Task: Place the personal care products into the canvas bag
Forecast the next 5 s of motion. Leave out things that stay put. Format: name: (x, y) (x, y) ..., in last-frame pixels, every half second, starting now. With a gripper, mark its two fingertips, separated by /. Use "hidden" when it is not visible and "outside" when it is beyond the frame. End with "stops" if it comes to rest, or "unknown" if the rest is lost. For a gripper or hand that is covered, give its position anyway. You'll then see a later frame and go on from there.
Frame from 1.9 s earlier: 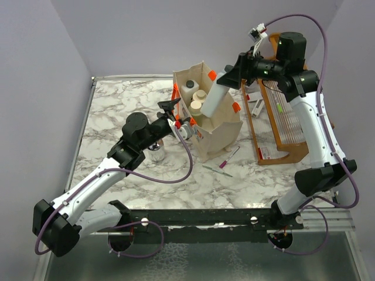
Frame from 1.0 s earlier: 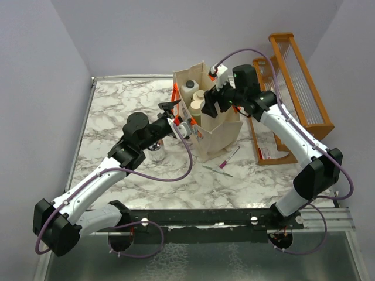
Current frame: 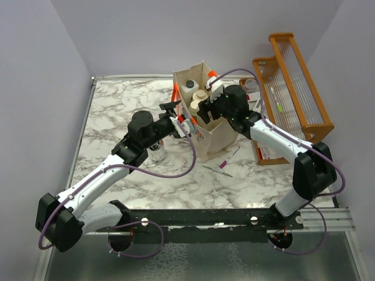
shiny silver bottle: (156, 150) (156, 150) (156, 150) (156, 150) (156, 150) (156, 150) (156, 150) (156, 150) (156, 149) (157, 132) (166, 112)
left gripper: (181, 101)/(190, 124) (181, 101)/(190, 124) (180, 100)/(190, 123) (178, 101)/(188, 125) (169, 102)/(181, 126) (158, 115)/(172, 123) (153, 133)/(164, 133) (151, 142)/(160, 141) (150, 141)/(159, 141) (150, 125)/(160, 124) (161, 105)/(171, 102)
right gripper: (198, 115)/(207, 124) (197, 118)/(206, 126) (197, 118)/(205, 128) (196, 115)/(204, 126) (195, 107)/(204, 117) (200, 100)/(210, 111) (204, 101)/(214, 112) (204, 101)/(214, 112) (204, 104)/(214, 115) (208, 107)/(218, 118) (214, 116)/(226, 126)

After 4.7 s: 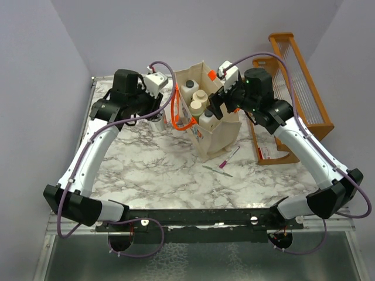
shiny silver bottle: (157, 121) (173, 106) (192, 98) (204, 102) (206, 109) (209, 115) (211, 119) (213, 122) (213, 126) hidden hidden
left gripper: (151, 115)/(161, 113) (168, 98)/(178, 95) (188, 89)/(199, 83) (199, 92)/(210, 86) (201, 99)/(212, 93) (205, 105)/(215, 100) (207, 110)/(217, 106) (208, 116)/(218, 112) (209, 122)/(219, 119) (210, 127)/(219, 125) (210, 131)/(220, 129)
right gripper: (210, 108)/(220, 119) (216, 121)/(230, 131) (221, 130)/(236, 139) (221, 132)/(237, 140) (222, 133)/(237, 140) (223, 130)/(237, 137) (224, 127)/(235, 132) stops

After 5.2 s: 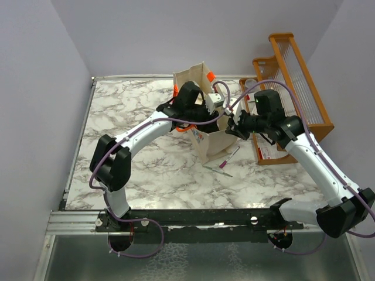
left gripper: (210, 133)/(220, 130) (211, 133)/(220, 130) (212, 132)/(221, 129) (213, 132)/(222, 128) (213, 132)/(223, 128) (209, 136)/(226, 123) (201, 124)/(216, 108) (173, 91)/(188, 78) (113, 51)/(153, 58) (93, 45)/(136, 52) (85, 60)/(129, 65)
right gripper: (226, 131)/(232, 132) (225, 131)/(232, 133) (224, 130)/(232, 132) (224, 132)/(232, 134) (227, 135)/(239, 139) (233, 127)/(238, 118) (244, 113)/(250, 111) (254, 92)/(263, 105) (252, 80)/(257, 93) (262, 76)/(266, 92) (264, 82)/(268, 97)

